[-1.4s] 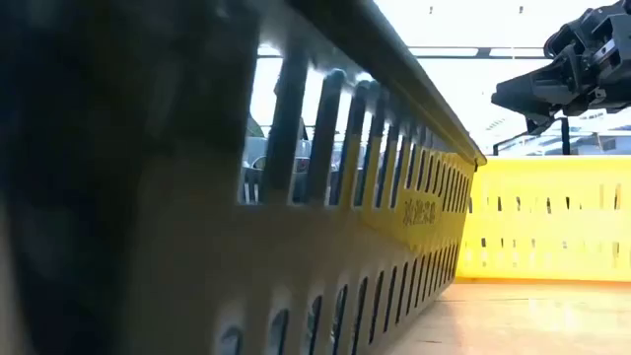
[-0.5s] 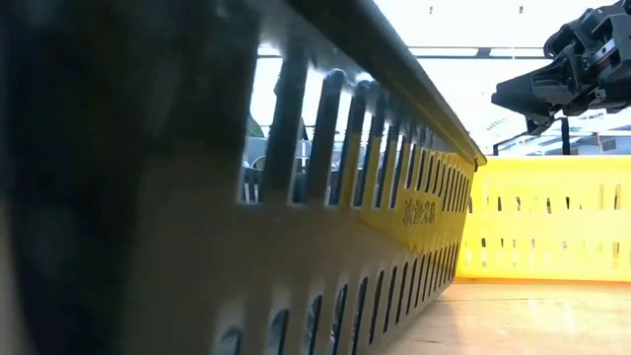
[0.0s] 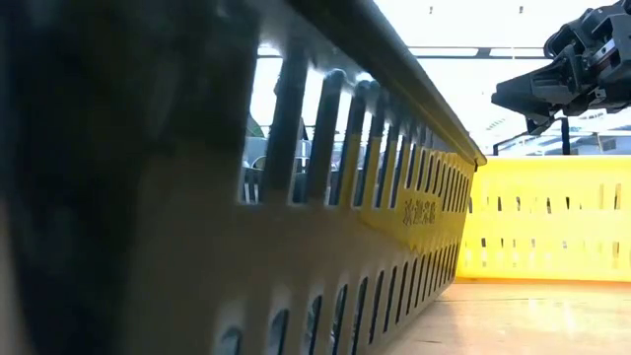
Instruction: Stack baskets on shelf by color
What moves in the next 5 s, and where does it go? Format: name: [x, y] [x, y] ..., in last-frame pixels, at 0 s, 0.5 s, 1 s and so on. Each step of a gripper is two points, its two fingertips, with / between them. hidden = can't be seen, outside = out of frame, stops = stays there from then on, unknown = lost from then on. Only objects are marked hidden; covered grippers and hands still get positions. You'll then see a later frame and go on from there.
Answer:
robot's left gripper: [166, 108]/[166, 108] [166, 108]/[166, 108] [166, 108]/[166, 108] [165, 98]/[164, 96] [161, 60]/[160, 55] [108, 35]/[106, 27] [71, 101]/[71, 87] outside outside outside outside

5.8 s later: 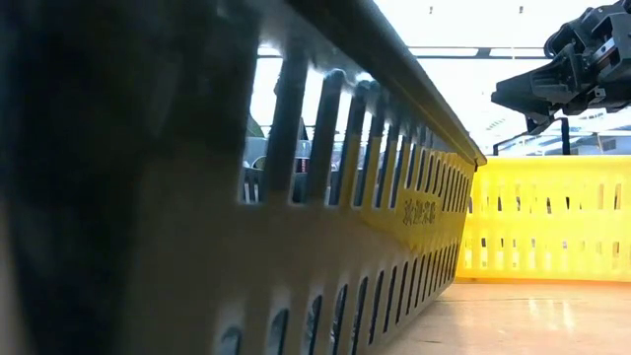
robot's left gripper: outside outside outside [83, 68]/[82, 68] [172, 71]/[171, 71] [183, 98]/[182, 99] [166, 93]/[164, 93] [162, 110]/[151, 114] [179, 102]/[138, 111] [101, 88]/[72, 69] outside

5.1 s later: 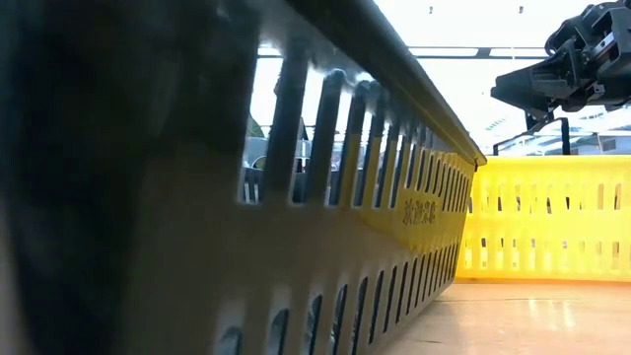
dark green slotted basket: [225, 177] [225, 177] [225, 177] [225, 177] [225, 177] [225, 177] [233, 177] [237, 177] stops

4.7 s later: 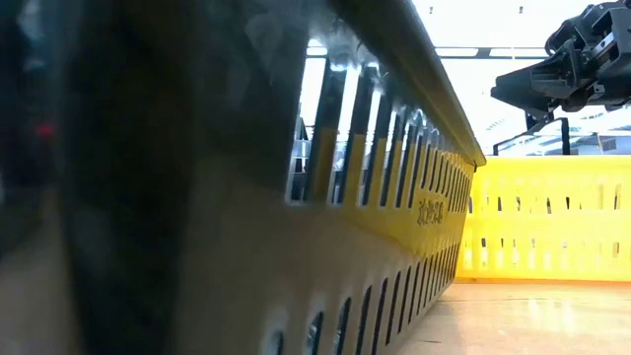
robot's left gripper: outside outside outside outside outside outside outside outside [194, 68]/[195, 68] [192, 125]/[193, 125] [190, 169]/[194, 170]

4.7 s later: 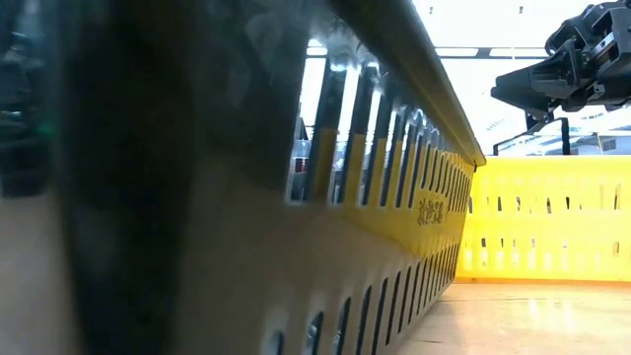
dark green slotted basket: [240, 177] [240, 177] [240, 177] [240, 177] [240, 177] [240, 177] [240, 177] [240, 177] [233, 128] [225, 67] [217, 5]
robot's left gripper: [192, 145]/[194, 145] [192, 174]/[201, 175] [236, 143]/[254, 135] [308, 29]/outside outside outside [181, 98]/[249, 63] [171, 210]/[235, 194] [175, 258]/[201, 255] [180, 135]/[181, 134] outside

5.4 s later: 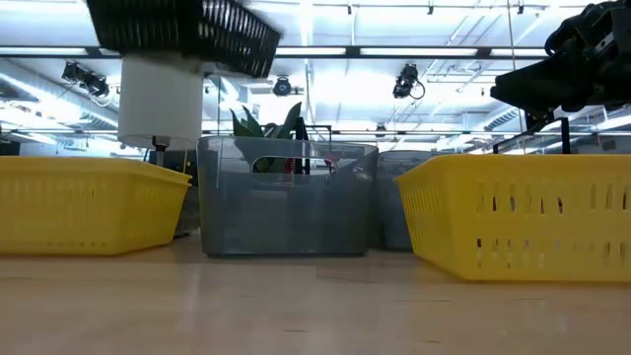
dark green slotted basket: [182, 28] [154, 116] [135, 163] hidden hidden hidden hidden hidden hidden hidden hidden
robot's left gripper: [172, 64]/[172, 64] [136, 136]/[137, 136] [118, 167]/[119, 167] [121, 171]/[130, 170] [199, 141]/[218, 130] [328, 66]/[342, 42] [426, 36]/[448, 4] [476, 87]/[528, 26] [483, 105]/[541, 56] [513, 147]/[564, 125] [472, 181]/[497, 177]

